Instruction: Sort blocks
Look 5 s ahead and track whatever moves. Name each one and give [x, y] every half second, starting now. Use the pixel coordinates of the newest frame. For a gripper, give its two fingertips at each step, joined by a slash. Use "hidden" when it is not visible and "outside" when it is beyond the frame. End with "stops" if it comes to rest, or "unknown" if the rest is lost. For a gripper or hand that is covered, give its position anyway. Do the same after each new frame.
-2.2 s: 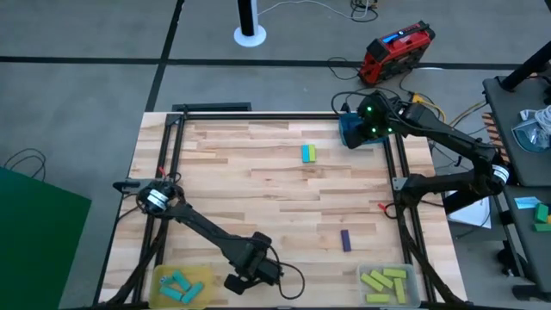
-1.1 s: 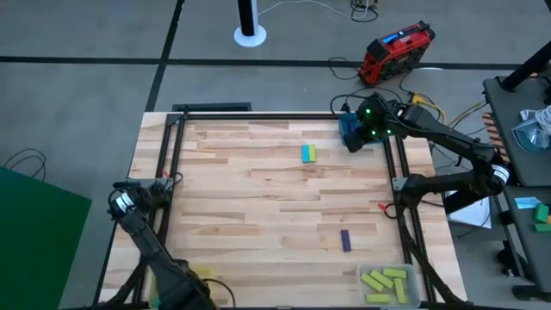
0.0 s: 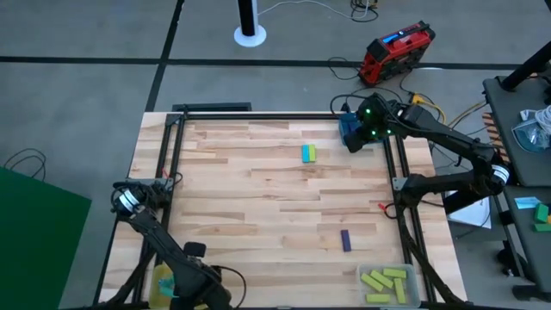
left gripper: [188, 288]/[195, 270] [220, 270]/[232, 248] [257, 220]/[264, 197] [255, 193]/[258, 176] [253, 166]/[253, 154] [257, 147]/[254, 135] [258, 135]/[255, 123] [258, 133]/[255, 121] [259, 133]/[256, 121] [263, 134]/[259, 123] [265, 133]/[261, 122]
right gripper: [362, 141]/[356, 128] [362, 141]/[356, 128] [362, 142]/[356, 129] [353, 142]/[345, 130] [343, 143]/[334, 131] [353, 181]/[340, 174] [360, 220]/[344, 218] [356, 235]/[340, 235] [354, 239]/[338, 239] stops

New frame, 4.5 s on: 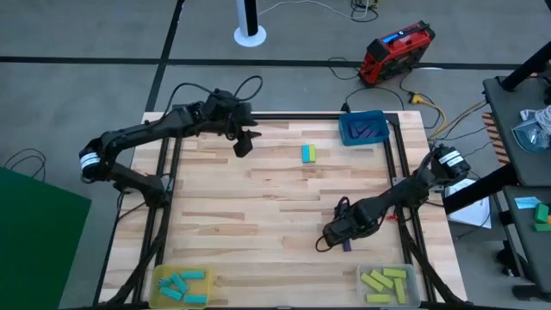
purple block: [345, 240] [346, 239] [347, 239] hidden hidden hidden hidden hidden hidden [359, 130] hidden
left gripper: [263, 134]/[259, 123] [265, 133]/[261, 122] [267, 131]/[263, 120] [269, 129]/[263, 119] [271, 121]/[267, 109] [270, 120]/[266, 108] [269, 121]/[266, 110] [269, 122]/[265, 111] [269, 121]/[266, 110] [270, 121]/[267, 111] [272, 130]/[269, 119]
right gripper: [350, 239]/[341, 240] [351, 237]/[341, 239] [351, 235]/[342, 238] [356, 190]/[349, 188] [357, 142]/[353, 135] [356, 133]/[353, 127] [358, 134]/[354, 127] [359, 135]/[354, 126] [360, 134]/[353, 122] [363, 134]/[355, 123] [374, 143]/[365, 131]

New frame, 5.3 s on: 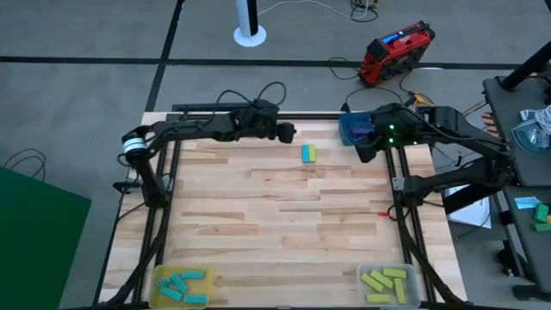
left gripper: [273, 139]/[268, 127] [286, 146]/[282, 133] [298, 152]/[295, 140] [300, 154]/[303, 143] [282, 144]/[285, 134] [264, 135]/[267, 125] [246, 125]/[250, 115] [235, 141]/[241, 133] [238, 149]/[246, 140] stops
right gripper: [381, 147]/[372, 135] [378, 147]/[369, 135] [377, 147]/[368, 135] [377, 147]/[368, 135] [368, 146]/[360, 135] [360, 144]/[352, 134] [351, 143]/[344, 133] [331, 145]/[326, 139] [325, 146]/[322, 142] [320, 147]/[317, 143] [315, 149]/[312, 146]

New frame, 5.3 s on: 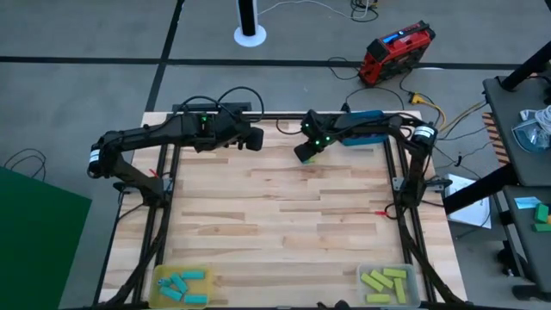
teal block: [306, 154] hidden hidden hidden [288, 164] [288, 164] [288, 164] hidden hidden [288, 164] [288, 164]
left gripper: [239, 150]/[247, 141] [239, 150]/[247, 141] [239, 150]/[247, 141] [239, 150]/[247, 141] [239, 150]/[247, 141] [240, 150]/[248, 141] [247, 152]/[256, 143] [263, 164]/[276, 158] [275, 163]/[288, 161] [282, 162]/[295, 162] [282, 163]/[295, 164]
right gripper: [312, 150]/[309, 147] [307, 154]/[305, 152] [307, 156]/[301, 154] [307, 159]/[295, 158] [312, 157]/[297, 155] [333, 147]/[320, 140] [345, 137]/[333, 128] stops

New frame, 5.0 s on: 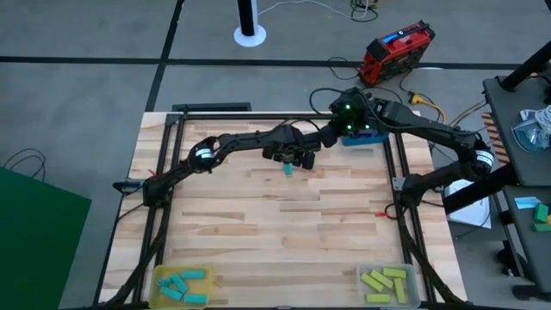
teal block: [288, 164] [288, 164] [288, 164] [288, 164] [286, 163] [284, 160] [286, 152] [291, 139] [300, 140] hidden hidden
left gripper: [282, 163]/[295, 164] [282, 166]/[294, 165] [283, 165]/[292, 164] [283, 164]/[292, 165] [282, 161]/[291, 164] [281, 157]/[289, 161] [284, 151]/[289, 151] [288, 142]/[290, 136] [297, 145]/[298, 136] [298, 134]/[299, 126] [298, 137]/[299, 128]
right gripper: [345, 138]/[334, 129] [346, 139]/[335, 131] [346, 139]/[335, 131] [346, 139]/[335, 131] [348, 139]/[337, 130] [352, 139]/[341, 129] [350, 139]/[341, 129] [344, 139]/[338, 130] [321, 134]/[319, 131] [307, 133]/[305, 126] [305, 136]/[303, 128]

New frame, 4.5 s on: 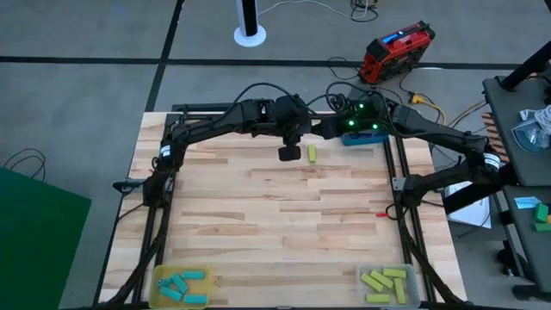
teal block: hidden hidden hidden hidden [328, 142] hidden hidden hidden hidden [258, 164] [260, 164]
left gripper: [298, 134]/[299, 126] [298, 137]/[299, 128] [301, 139]/[301, 129] [303, 141]/[301, 128] [301, 144]/[297, 128] [286, 141]/[283, 125] [270, 138]/[268, 123] [254, 151]/[251, 136] [238, 165]/[233, 148] [221, 178]/[216, 161] [239, 183]/[235, 166]
right gripper: [307, 133]/[305, 126] [305, 136]/[303, 128] [305, 138]/[304, 130] [311, 139]/[309, 133] [332, 149]/[328, 143] [351, 164]/[347, 159] [371, 179]/[366, 175] [333, 176]/[329, 170] [295, 172]/[292, 164] [257, 169]/[256, 159] [259, 169]/[257, 159]

